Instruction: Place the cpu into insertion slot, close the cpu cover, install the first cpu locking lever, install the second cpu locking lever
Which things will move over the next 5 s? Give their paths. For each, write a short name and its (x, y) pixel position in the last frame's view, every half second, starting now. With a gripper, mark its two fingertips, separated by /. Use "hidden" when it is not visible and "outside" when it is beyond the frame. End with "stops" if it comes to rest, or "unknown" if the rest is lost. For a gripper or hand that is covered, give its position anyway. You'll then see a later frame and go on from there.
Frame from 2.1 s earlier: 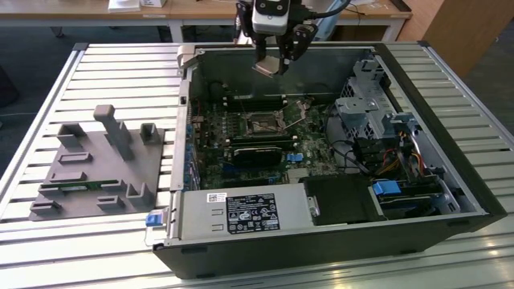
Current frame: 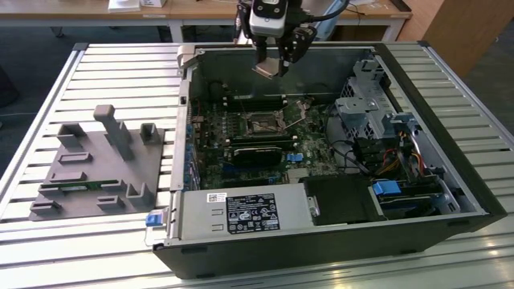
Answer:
gripper: (281, 81)/(262, 70) (281, 81)/(262, 70) (280, 81)/(262, 70) (280, 82)/(263, 71) (280, 83)/(263, 72) (280, 85)/(264, 73) (280, 87)/(265, 74) (279, 89)/(266, 75) stops

